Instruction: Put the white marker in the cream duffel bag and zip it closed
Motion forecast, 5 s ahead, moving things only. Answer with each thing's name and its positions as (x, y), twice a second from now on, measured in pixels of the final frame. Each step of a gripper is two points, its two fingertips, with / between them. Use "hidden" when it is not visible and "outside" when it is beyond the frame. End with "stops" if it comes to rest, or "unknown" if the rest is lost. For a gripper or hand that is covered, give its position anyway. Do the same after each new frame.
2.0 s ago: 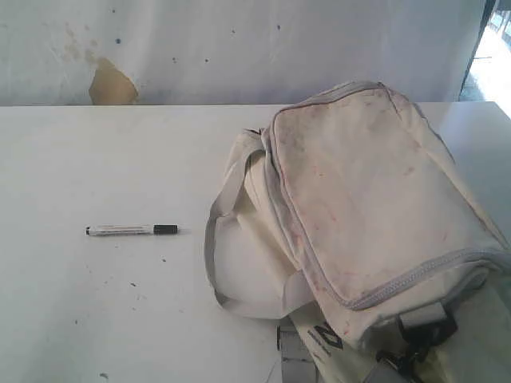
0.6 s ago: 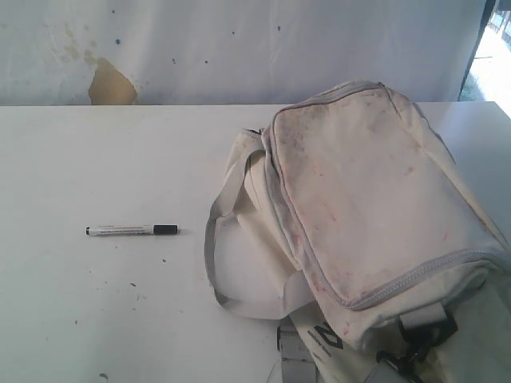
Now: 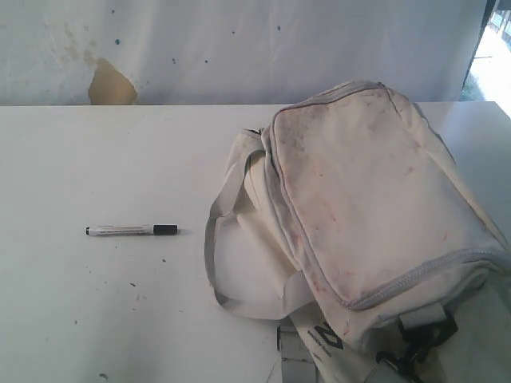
cream duffel bag: (370, 236) (370, 236) (370, 236) (370, 236) (369, 235) (368, 235) (367, 235) (365, 236) (360, 235) (354, 243) (353, 248)
robot's left gripper: outside (3, 121)/(45, 110) (28, 149)/(67, 141) (43, 124)/(79, 117) (48, 128)/(82, 125) (100, 114)/(126, 110) (178, 116)/(207, 107) (230, 131)/(257, 123) (235, 129)/(253, 124) (240, 128)/(247, 125) (240, 137)/(247, 135)
robot's right gripper: outside (446, 116)/(478, 127) (400, 72)/(426, 81) (376, 62)/(399, 69) (368, 88)/(386, 94) (373, 73)/(374, 73) (372, 61)/(373, 61) (358, 65)/(359, 64) (336, 66)/(336, 65) (325, 93)/(325, 92) (349, 128)/(349, 127)

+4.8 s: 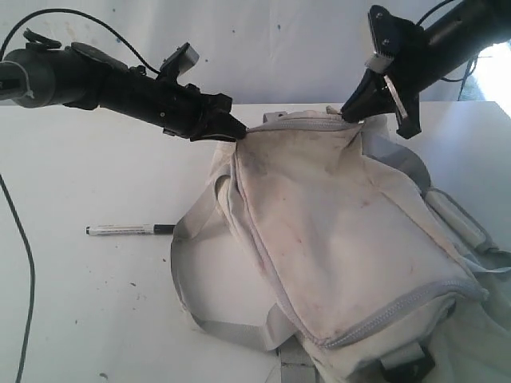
robot's left gripper: (240, 136)/(247, 133) (239, 137)/(246, 135) (238, 136)/(245, 134) (237, 136)/(244, 133) (237, 135)/(244, 133) (236, 136)/(243, 135) (237, 138)/(244, 137) (228, 148)/(235, 148) (227, 148)/(234, 148) (221, 141)/(237, 143) (236, 134)/(257, 139)
robot's right gripper: (346, 121)/(346, 119) (328, 111)/(328, 110) (347, 132)/(350, 124) (338, 97)/(351, 89) (321, 69)/(334, 67) (315, 94)/(328, 91) (330, 124)/(336, 122) (323, 73)/(324, 72) (309, 98)/(311, 94) (308, 103)/(333, 93) (368, 96)/(395, 97)

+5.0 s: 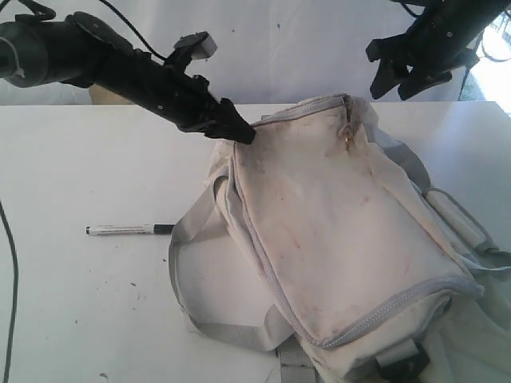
cream duffel bag: (352, 244) (352, 244) (352, 244) (352, 244) (350, 243) (340, 238) (337, 238) stops
robot's left gripper: (236, 134)/(257, 139) (274, 131)/(306, 137) (285, 114)/(324, 120) (285, 112)/(324, 117) (285, 112)/(324, 117) (282, 104)/(322, 106) (303, 110)/(332, 102) (301, 101)/(325, 93) (305, 101)/(305, 101) (301, 110)/(324, 104) (301, 100)/(303, 100)
robot's right gripper: (368, 96)/(395, 97) (365, 122)/(387, 119) (340, 121)/(358, 118) (346, 134)/(364, 129) (353, 131)/(354, 131) (332, 105)/(332, 105) (327, 105)/(328, 105) stops

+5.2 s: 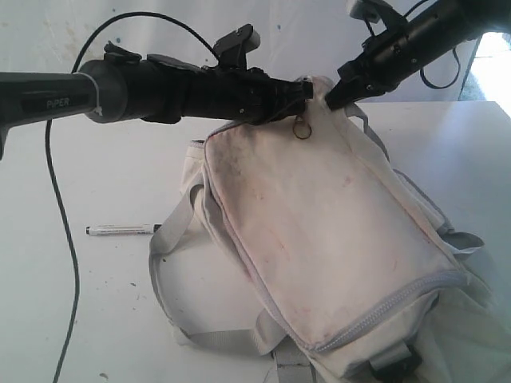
cream duffel bag: (335, 239) (337, 237) (345, 232) (350, 230) (346, 232) (346, 234) (346, 233) (345, 232) (333, 221) (326, 213) (326, 214)
robot's left gripper: (304, 106)/(305, 106) (271, 111)/(272, 111) (230, 118)/(231, 118) (237, 121)/(238, 121) (233, 130)/(233, 130) (226, 141)/(227, 141) (226, 141)/(227, 141) (226, 142)/(226, 141) (220, 162)/(221, 162) (238, 202)/(239, 202) (233, 237)/(234, 237)
robot's right gripper: (327, 105)/(328, 105) (328, 106)/(329, 106) (365, 96)/(366, 96) (366, 93)/(370, 93) (326, 67)/(343, 64) (247, 88)/(253, 67) (240, 127)/(243, 101) (249, 118)/(249, 117) (271, 76)/(272, 75) (302, 67)/(304, 66) (311, 82)/(313, 82)

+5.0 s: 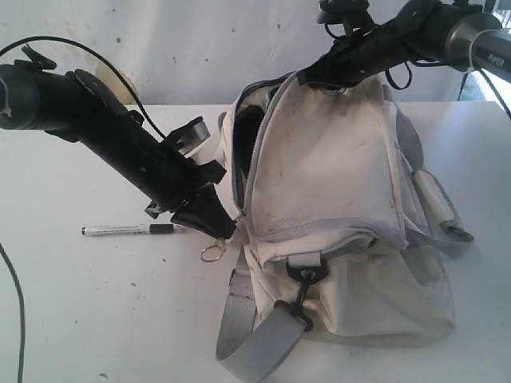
white marker: (128, 230) (127, 231) (128, 230) (128, 230) (128, 230) (127, 230) (127, 230) (126, 226) (125, 213) (183, 145) (243, 87)
robot's left gripper: (233, 237)/(234, 237) (212, 242)/(243, 232) (149, 206)/(180, 211) (119, 200)/(152, 214) (117, 194)/(151, 209) (111, 198)/(142, 216) (122, 218)/(139, 234) (127, 232)/(133, 238) (126, 224)/(132, 229) (188, 147)/(195, 148) (241, 84)/(248, 86)
robot's right gripper: (311, 82)/(313, 82) (311, 85)/(312, 84) (309, 74)/(311, 74) (310, 81)/(311, 80) (363, 86)/(364, 85) (402, 95)/(403, 94) stops

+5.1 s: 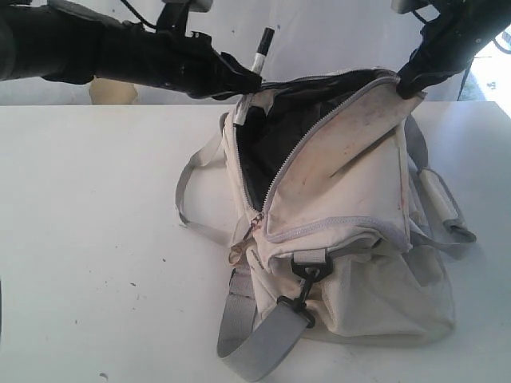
white marker: (254, 77) (270, 89) hidden hidden hidden hidden hidden hidden hidden hidden hidden
robot's left gripper: (254, 81)/(262, 83) (272, 99)/(279, 102) (263, 92)/(294, 106) (256, 83)/(292, 93) (190, 84)/(223, 88) (160, 120)/(190, 125) (146, 156)/(176, 162) (147, 163)/(175, 169) (150, 168)/(172, 174) (180, 204)/(197, 218) (181, 207)/(199, 221)
robot's right gripper: (401, 94)/(402, 94) (401, 94)/(402, 93) (400, 94)/(402, 93) (395, 91)/(396, 91) (349, 41)/(350, 41) (284, 58)/(315, 62) (314, 65)/(350, 72) (358, 108)/(361, 108) (385, 142)/(389, 142) (363, 163)/(380, 153) (342, 186)/(382, 154)

